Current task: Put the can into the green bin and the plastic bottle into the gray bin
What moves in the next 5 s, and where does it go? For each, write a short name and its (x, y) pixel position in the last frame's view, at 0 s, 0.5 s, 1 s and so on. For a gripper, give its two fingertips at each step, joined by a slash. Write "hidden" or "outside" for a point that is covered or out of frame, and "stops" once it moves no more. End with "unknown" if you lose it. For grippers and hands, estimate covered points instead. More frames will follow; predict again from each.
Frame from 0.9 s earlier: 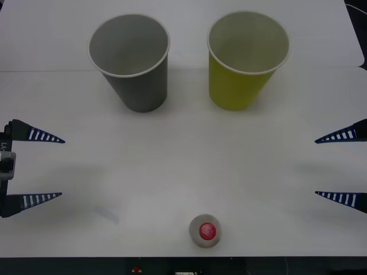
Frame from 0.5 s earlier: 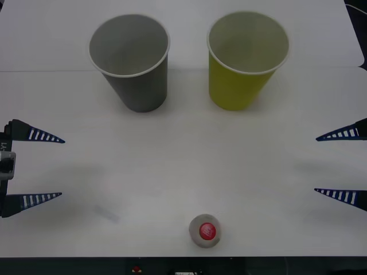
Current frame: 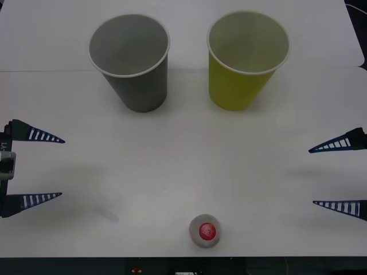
plastic bottle with red cap: (205, 231) (205, 231) (205, 231) (205, 231) (205, 231) (205, 231) (205, 231) (208, 227) (212, 222) (221, 207) (228, 185)
robot's right gripper: (316, 201)/(310, 154) (303, 217)/(294, 170) (283, 227)/(274, 181) (263, 239)/(255, 192) (238, 246)/(233, 200) (213, 249)/(211, 204) (198, 249)/(198, 206) (198, 232)/(198, 220) (202, 229)/(202, 219) (212, 213)/(212, 203) (219, 190)/(221, 180)

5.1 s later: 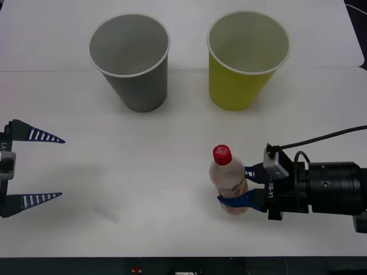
plastic bottle with red cap: (229, 182) (231, 149) (231, 109) (204, 54) (167, 17) (144, 6) (125, 16) (124, 30) (130, 67) stops
robot's right gripper: (220, 186)/(222, 176) (224, 163)/(229, 154) (219, 122)/(224, 113) (194, 66)/(199, 58) (156, 21)/(162, 14) (129, 5)/outside (114, 13)/(121, 7) (104, 25)/(126, 2) (108, 22)/outside (148, 39)/(168, 4) (199, 80)/(207, 35)

